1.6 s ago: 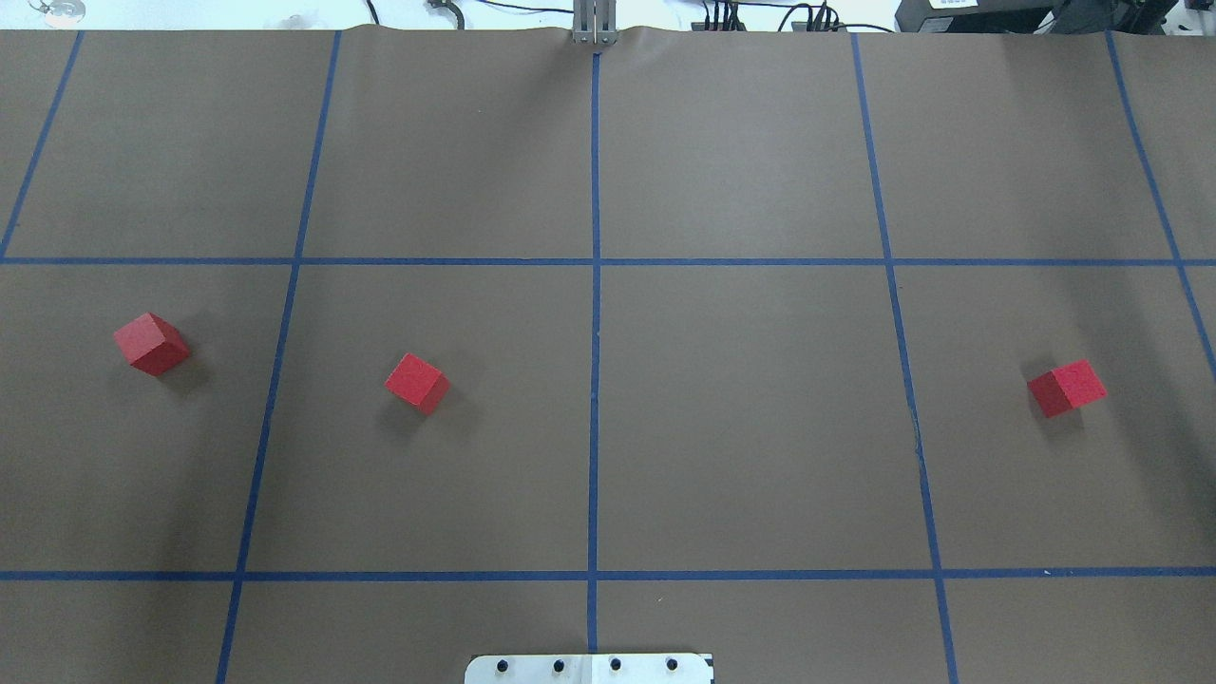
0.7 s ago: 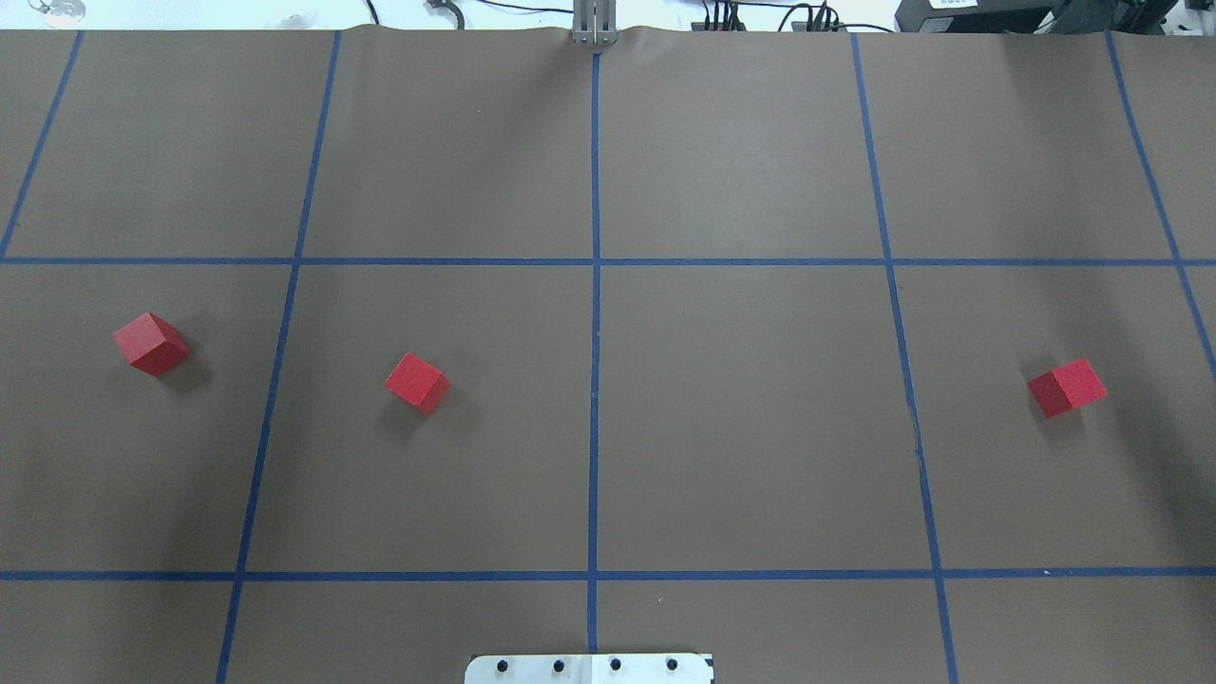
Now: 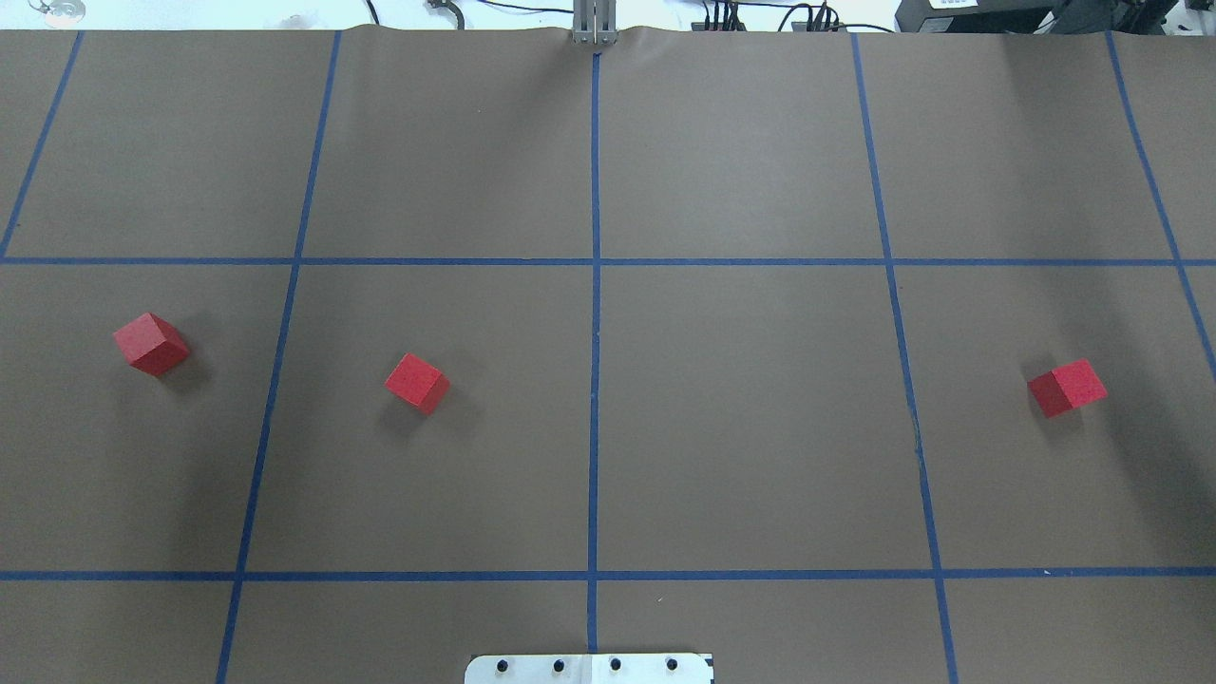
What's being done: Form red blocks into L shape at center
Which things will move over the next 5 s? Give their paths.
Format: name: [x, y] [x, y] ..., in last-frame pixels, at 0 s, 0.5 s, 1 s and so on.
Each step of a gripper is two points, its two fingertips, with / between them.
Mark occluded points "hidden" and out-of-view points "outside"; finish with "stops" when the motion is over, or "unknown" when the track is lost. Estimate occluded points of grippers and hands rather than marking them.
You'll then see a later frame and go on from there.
red block: [1066, 388] [1066, 388] [1066, 388] [1066, 388] [1066, 388] [1066, 388] [1066, 388] [1064, 388] [1045, 383] [977, 338] [840, 303]
robot's right gripper: outside [1143, 206]/[1202, 183] [1068, 292]/[1128, 276] [1074, 357]/[1137, 341] [1047, 381]/[1111, 365] [1045, 389]/[1107, 371] [1045, 395]/[1107, 376] [1044, 401]/[1099, 383] [1037, 396]/[1071, 383] [968, 347]/[1002, 335] [819, 303]/[857, 298]

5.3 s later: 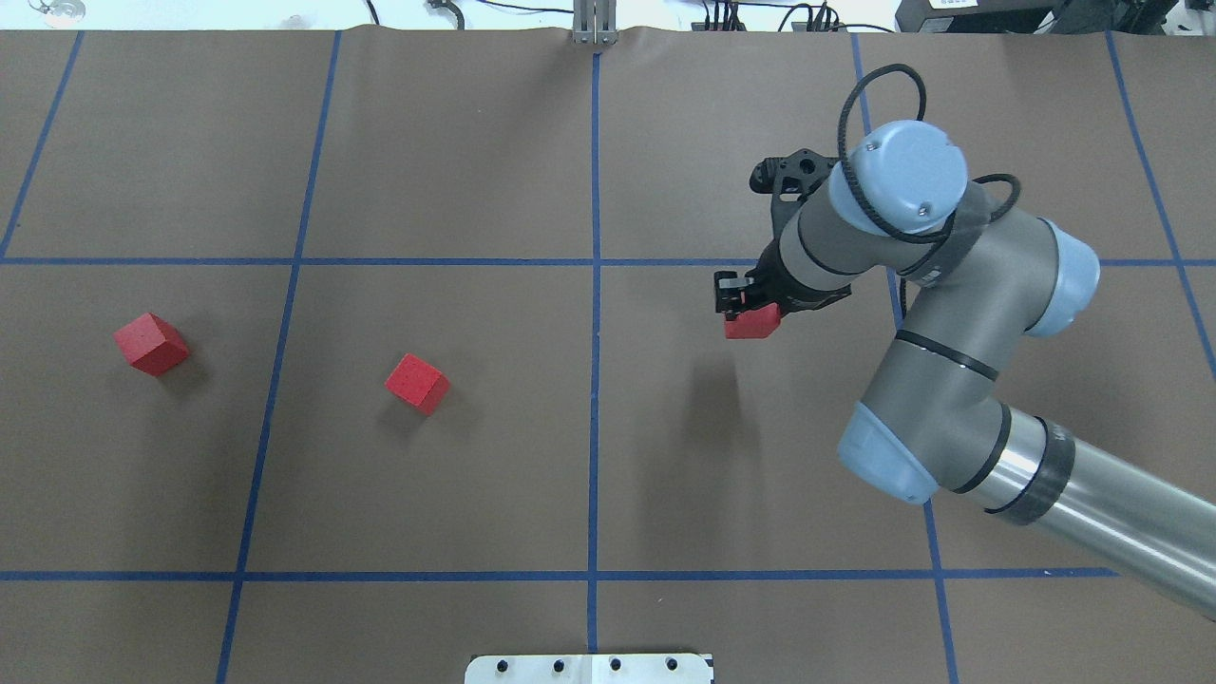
red block: [752, 315] [668, 365] [593, 410] stops
robot's left gripper: outside outside outside outside outside outside outside outside/[11, 193] [167, 241]/[229, 261] [305, 314]/[368, 337] [352, 346]/[416, 370]
robot's right gripper: [727, 313]/[769, 312] [594, 366]/[639, 369] [566, 409]/[610, 409] [565, 416]/[607, 416] [564, 419]/[607, 418] [551, 418]/[618, 416] [554, 382]/[629, 382] [672, 275]/[749, 273] [841, 221]/[915, 208] [1001, 214]/[1072, 192] [1033, 217]/[1103, 194]

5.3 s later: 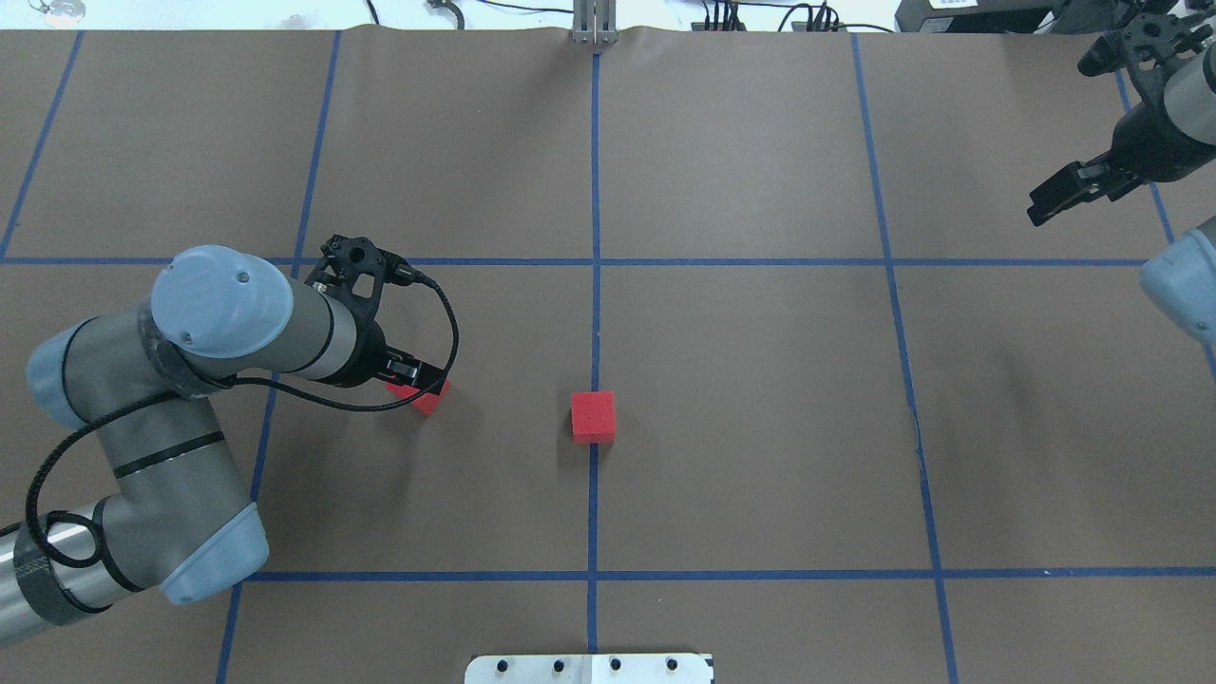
red block: [416, 382] [416, 382] [420, 385] [456, 378] [517, 360] [559, 355] [589, 357] [595, 372] stops
robot's left gripper: [370, 357]/[435, 381] [383, 360]/[447, 384] [396, 374]/[444, 393] [414, 379]/[454, 390] [496, 354]/[539, 357] [552, 337]/[595, 336] [571, 357]/[614, 355] [576, 372]/[618, 371] stops

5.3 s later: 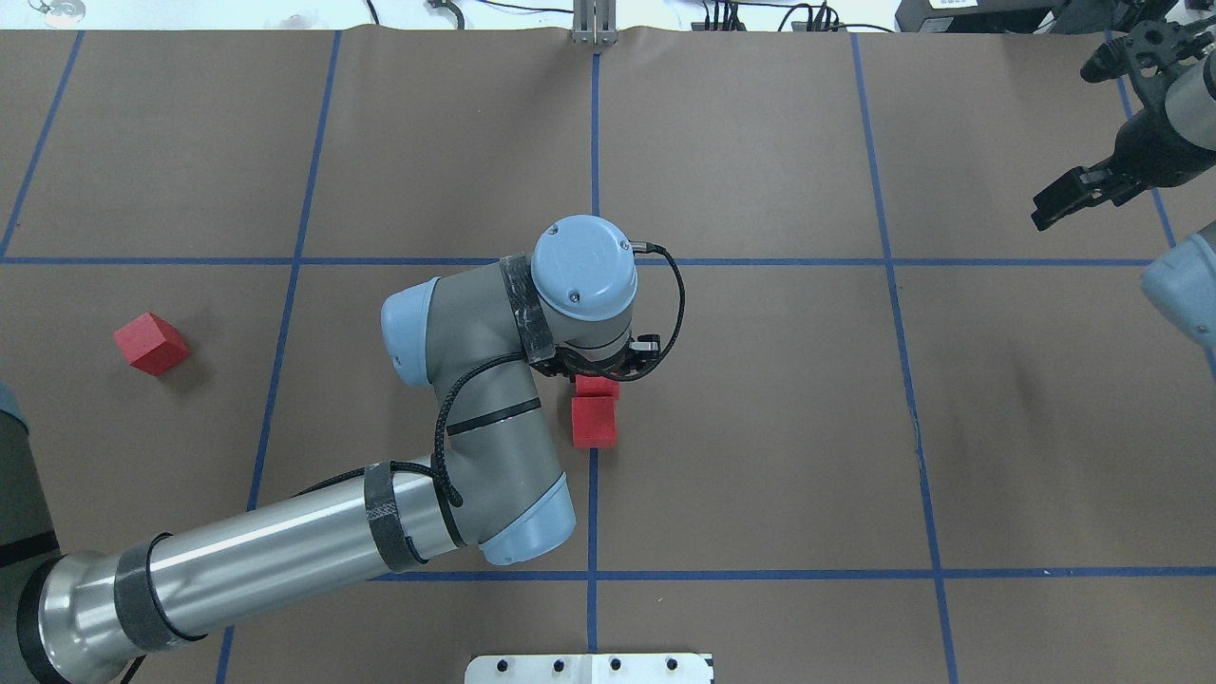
robot's left gripper: [579, 375]/[620, 374] [574, 378]/[616, 377] [575, 382]/[617, 381] [577, 384]/[619, 383] [575, 383]/[622, 382] [573, 382]/[622, 382] [560, 372]/[631, 372] [534, 341]/[608, 346] [455, 325]/[528, 336] [430, 308]/[502, 320] [406, 272]/[478, 290]
robot's right gripper: [1039, 223]/[1109, 200] [1038, 224]/[1108, 201] [1038, 224]/[1108, 201] [1038, 223]/[1108, 201] [1038, 223]/[1108, 201] [1037, 222]/[1107, 200] [1037, 222]/[1107, 200] [1037, 222]/[1107, 200] [1035, 216]/[1105, 193] [1060, 182]/[1136, 159] [1067, 171]/[1145, 145]

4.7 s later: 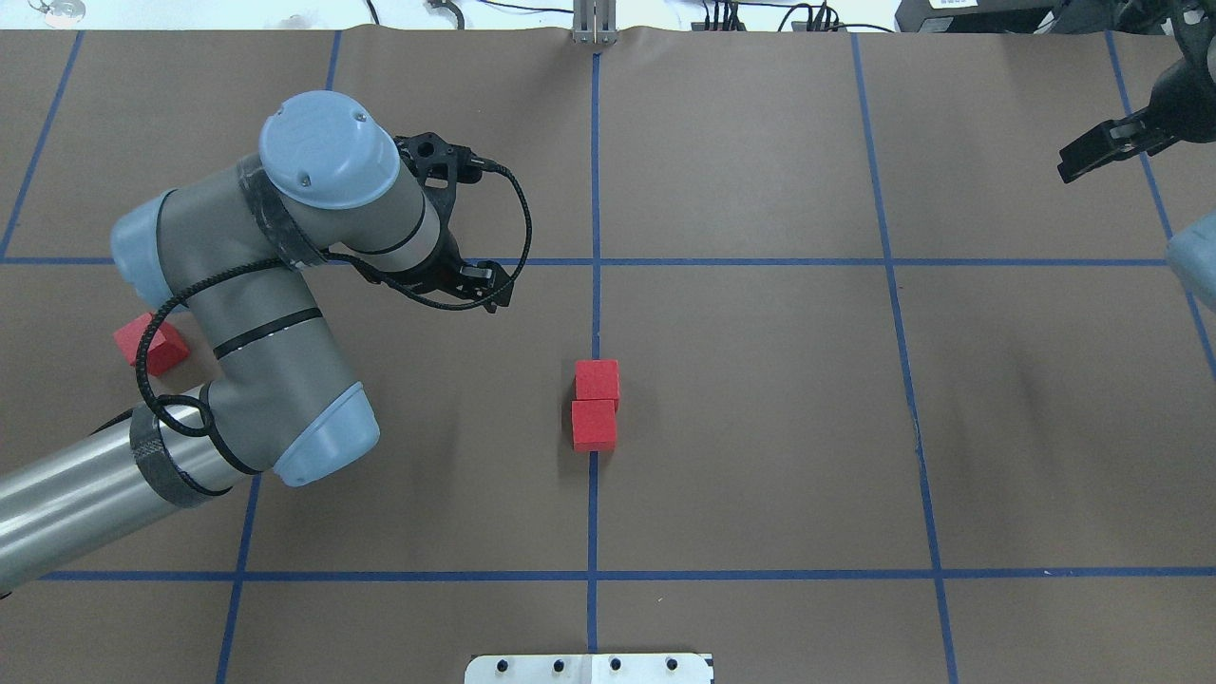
robot's left gripper: [421, 293]/[493, 307] [394, 265]/[465, 284] [346, 273]/[416, 299] [228, 271]/[293, 303] [151, 287]/[213, 320] [111, 280]/[179, 305] [106, 281]/[172, 306] [106, 278]/[157, 320] [111, 292]/[146, 345] [117, 307]/[148, 360] [131, 326]/[163, 376]
robot's right gripper: [1066, 174]/[1143, 149] [1069, 169]/[1147, 144] [1078, 166]/[1159, 141] [1085, 163]/[1167, 136] [1086, 166]/[1169, 139] [1091, 180]/[1173, 155] stops

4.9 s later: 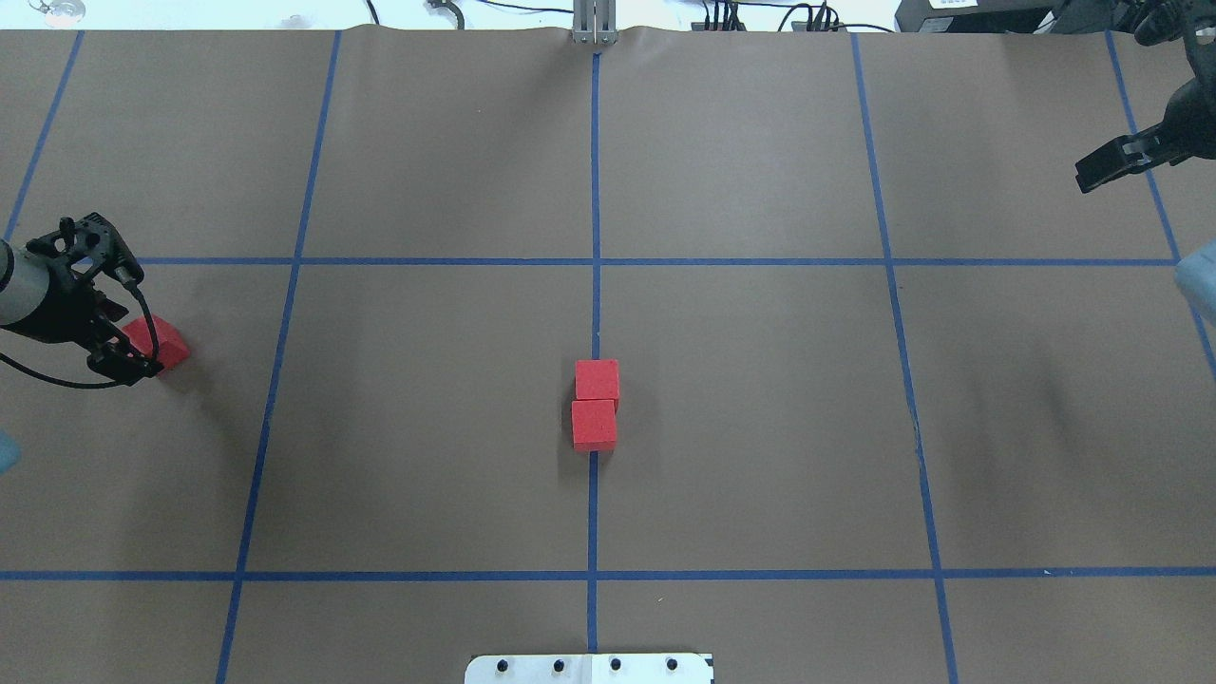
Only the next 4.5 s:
red block: [152, 344] [155, 346] [169, 357] [211, 350] [285, 303] [365, 287] [486, 315] [525, 315] [528, 344] [531, 371]
robot's left gripper: [127, 320]/[158, 372] [138, 335]/[168, 382] [155, 347]/[174, 378] [204, 340]/[219, 369] [278, 290]/[292, 321] [358, 276]/[372, 311] [476, 302]/[486, 341] [524, 299]/[521, 340] [531, 327]/[527, 367] [529, 353]/[527, 393]

